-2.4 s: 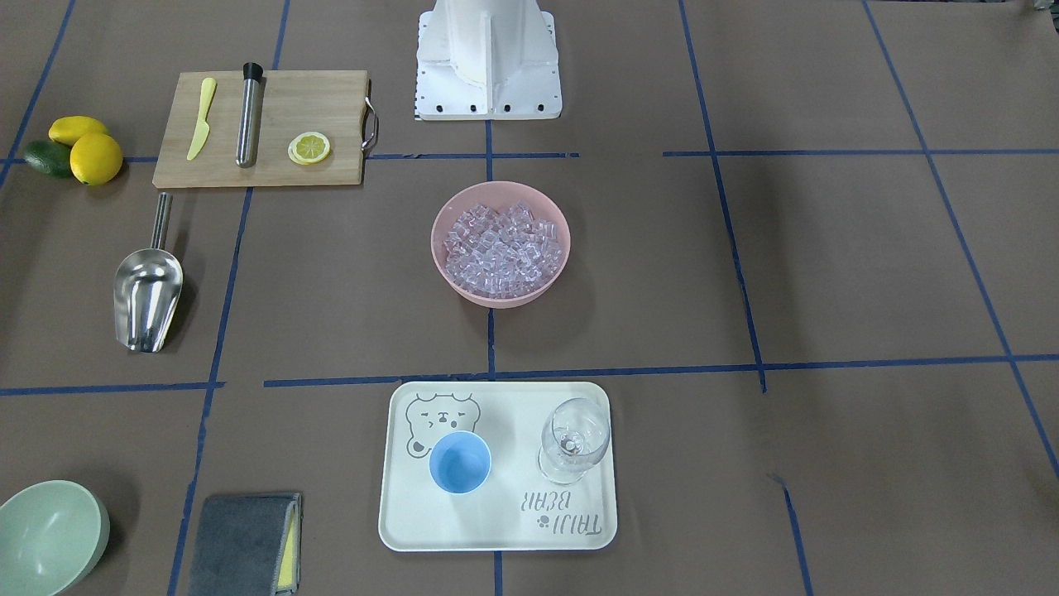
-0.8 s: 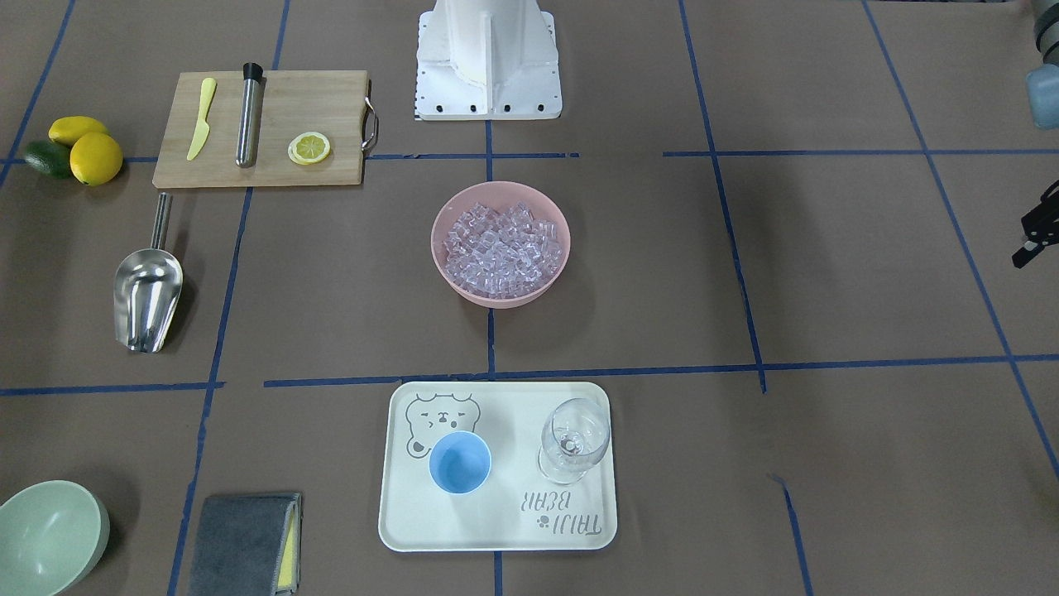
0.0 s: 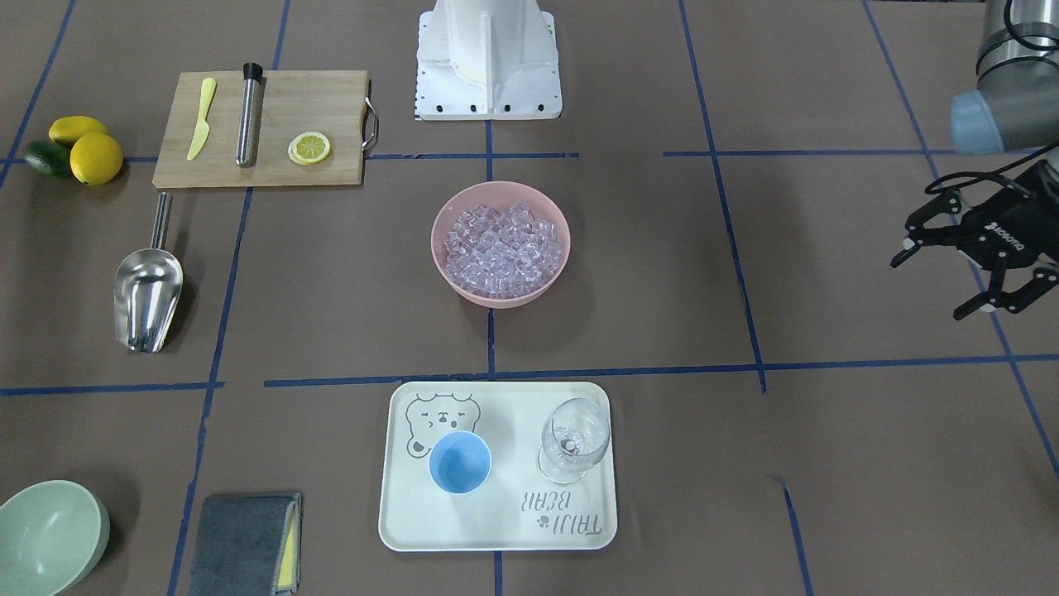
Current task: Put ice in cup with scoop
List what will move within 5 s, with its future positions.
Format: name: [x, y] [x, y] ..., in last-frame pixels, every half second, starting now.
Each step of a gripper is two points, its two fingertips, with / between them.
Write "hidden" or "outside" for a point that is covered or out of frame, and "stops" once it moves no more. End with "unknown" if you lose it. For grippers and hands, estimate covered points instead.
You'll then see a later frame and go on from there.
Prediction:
metal scoop: [149, 288] [149, 288] [149, 288] [149, 288] [149, 288] [149, 288] [148, 288] [130, 283] [113, 279] [122, 287] [156, 308]
robot's left gripper: [925, 311]/[870, 262] [888, 311]/[837, 259] [866, 318]/[815, 267] [864, 318]/[813, 268] [863, 318]/[813, 268] [863, 317]/[812, 267] [864, 317]/[813, 267] [863, 317]/[813, 266] [859, 315]/[809, 264] [769, 294]/[732, 241] [747, 288]/[713, 234]
robot's right gripper: outside [63, 239]/[4, 235] [147, 211]/[90, 209] [178, 212]/[122, 211] [188, 230]/[132, 228] [194, 229]/[144, 227] [187, 230]/[159, 229] [180, 230]/[167, 229] [167, 222]/[154, 222] [177, 215]/[163, 215] [229, 234]/[212, 236]

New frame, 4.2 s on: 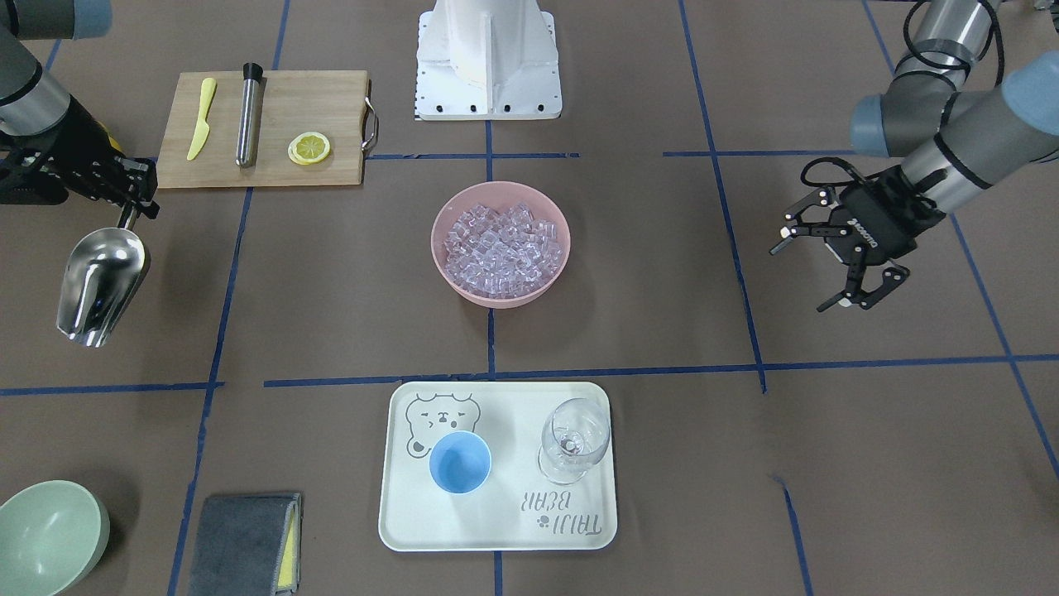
metal scoop: [104, 276] [139, 297] [173, 317] [193, 315] [207, 305] [243, 284] [286, 260] [329, 235] [353, 225] [367, 222] [372, 216]
robot's left gripper: [822, 307]/[778, 255] [753, 290]/[719, 237] [742, 285]/[708, 231] [732, 281]/[697, 225] [716, 275]/[683, 219] [666, 260]/[641, 203] [613, 271]/[594, 221] [592, 273]/[578, 227] [586, 270]/[573, 225] [577, 266]/[565, 220] [568, 267]/[555, 220]
robot's right gripper: [156, 215]/[142, 215] [209, 223]/[194, 223] [227, 247]/[210, 248] [206, 251]/[187, 257] [211, 238]/[195, 247] [242, 216]/[227, 224] [255, 199]/[242, 209] [272, 187]/[260, 196] [288, 187]/[277, 196] [295, 185]/[284, 194] [301, 181]/[291, 190]

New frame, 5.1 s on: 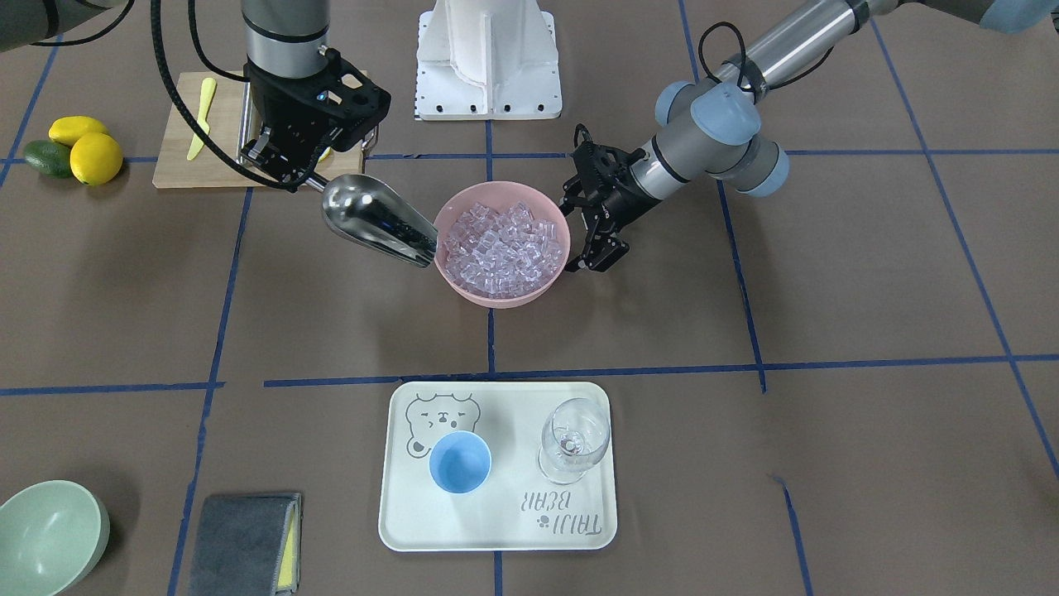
metal scoop: [372, 215] [375, 207] [377, 199] [381, 199] [386, 202] [390, 204] [407, 210] [432, 216] stops
robot's right gripper: [301, 180]/[291, 189] [298, 164]/[289, 173] [290, 166]/[286, 177] [325, 183]/[323, 194] [315, 184]/[315, 195] [321, 181]/[323, 192] [334, 179]/[335, 190] [363, 191]/[365, 202] stops

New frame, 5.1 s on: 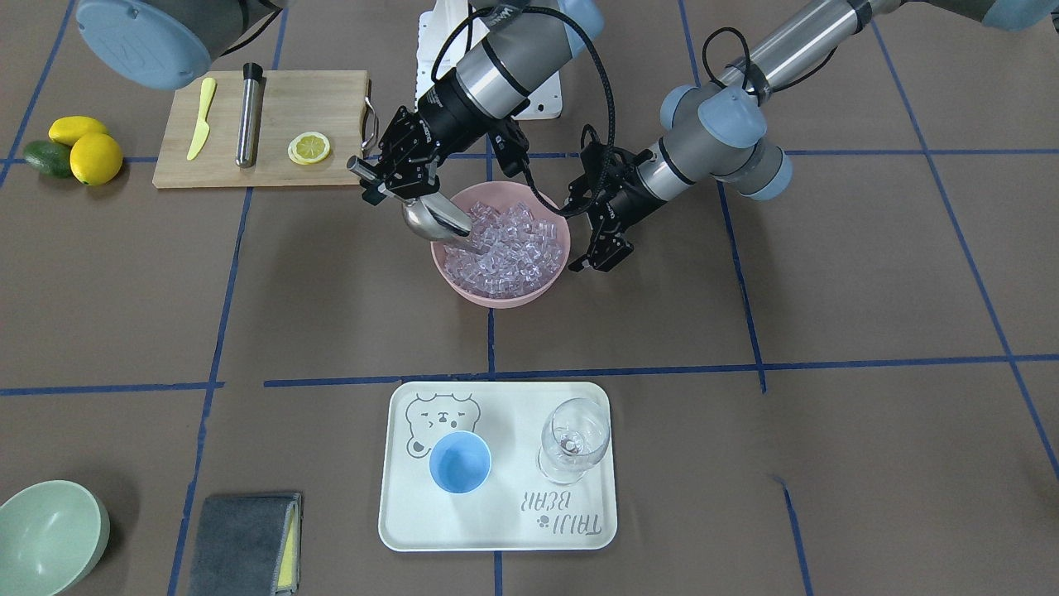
metal scoop: [437, 219] [444, 222] [451, 225] [458, 229] [465, 233] [461, 237] [454, 243] [447, 248] [451, 242] [455, 235] [459, 228]
portion of clear ice cubes: [496, 248] [498, 248] [500, 247] [502, 247] [504, 247] [499, 247] [491, 248] [484, 248] [479, 242] [475, 235] [471, 228]
robot's right gripper: [364, 189]/[366, 201] [368, 199]/[371, 210] [377, 204]/[380, 215] [388, 211]/[391, 222] [399, 217]/[402, 228] [404, 233]/[407, 244] [385, 252]/[387, 263] [371, 260]/[372, 271] [374, 269]/[374, 280] [373, 267]/[372, 278] [381, 251]/[380, 262]

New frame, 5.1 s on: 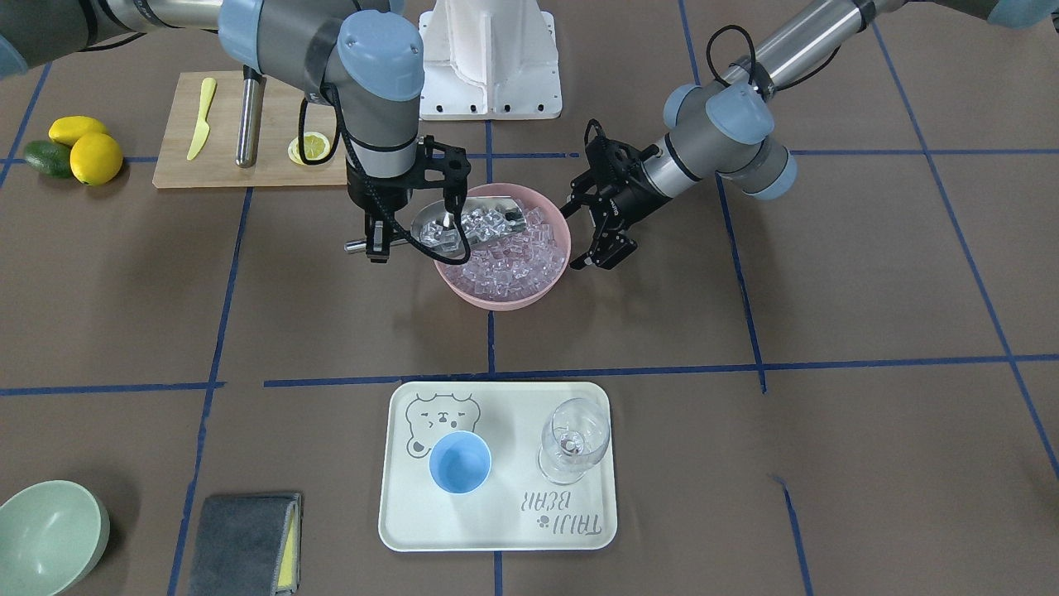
metal scoop: [460, 227] [420, 243] [380, 258] [349, 278] [356, 314] [363, 349] [371, 369] [379, 386] [387, 404] [382, 416] [376, 423]
portion of clear ice cubes: [470, 227] [432, 245] [395, 263] [365, 285] [373, 323] [381, 361] [389, 381] [397, 400] [405, 418] [404, 431] [402, 438]
robot's left gripper: [573, 265]/[560, 219] [573, 264]/[560, 218] [588, 270]/[573, 224] [687, 296]/[656, 250] [758, 316]/[712, 270] [787, 319]/[736, 275] [834, 327]/[777, 286] [863, 330]/[803, 291] [866, 330]/[806, 291] [871, 330]/[810, 292] [877, 330]/[815, 292]
robot's right gripper: [380, 249]/[379, 260] [357, 256]/[356, 268] [300, 265]/[295, 278] [260, 271]/[252, 284] [259, 276]/[248, 288] [300, 303]/[287, 314] [327, 329]/[314, 340] [320, 345]/[308, 356] [316, 348]/[305, 360] [301, 359]/[290, 371] [294, 370]/[284, 383]

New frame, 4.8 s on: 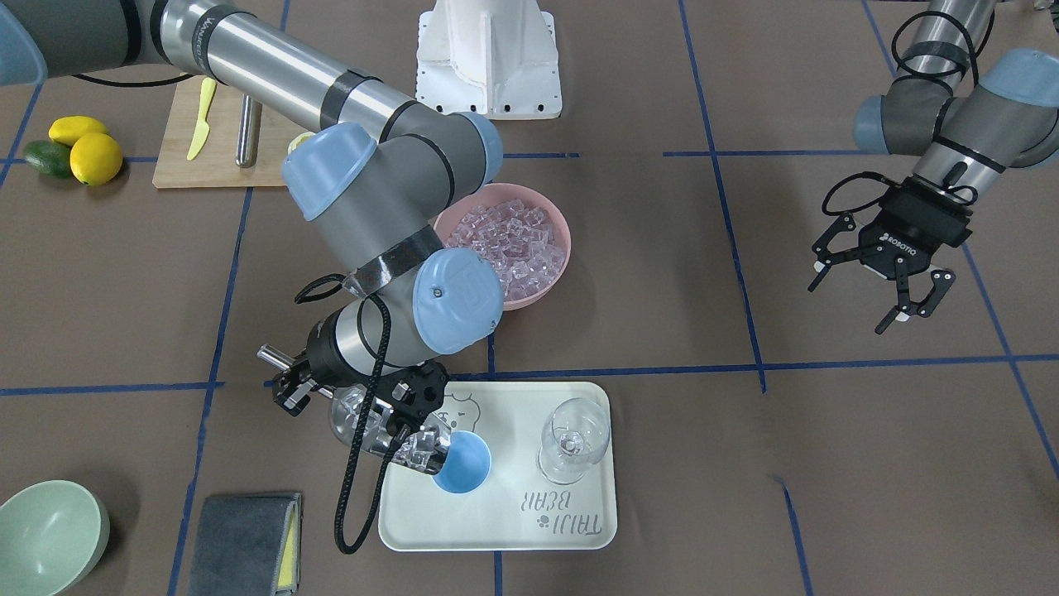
metal scoop: [377, 422] [374, 423] [371, 423] [369, 422] [364, 420] [354, 418] [346, 413] [339, 407] [278, 391] [190, 370] [101, 348]
portion of clear ice cubes: [402, 437] [402, 439] [406, 442] [413, 445] [429, 451] [460, 460] stops
robot's left gripper: [874, 330]/[813, 292] [880, 331]/[818, 292] [882, 330]/[820, 292] [882, 329]/[820, 291] [883, 329]/[820, 291] [882, 329]/[820, 291] [882, 329]/[820, 291] [881, 328]/[819, 290] [879, 330]/[818, 293] [891, 326]/[829, 291] [904, 315]/[841, 280]
robot's right gripper: [294, 367]/[284, 380] [290, 373]/[280, 387] [279, 375]/[270, 389] [272, 373]/[264, 388] [265, 374]/[257, 390] [250, 375]/[243, 390] [240, 370]/[232, 387] [225, 364]/[218, 381] [179, 341]/[170, 356] [113, 310]/[97, 323] [59, 285]/[39, 297]

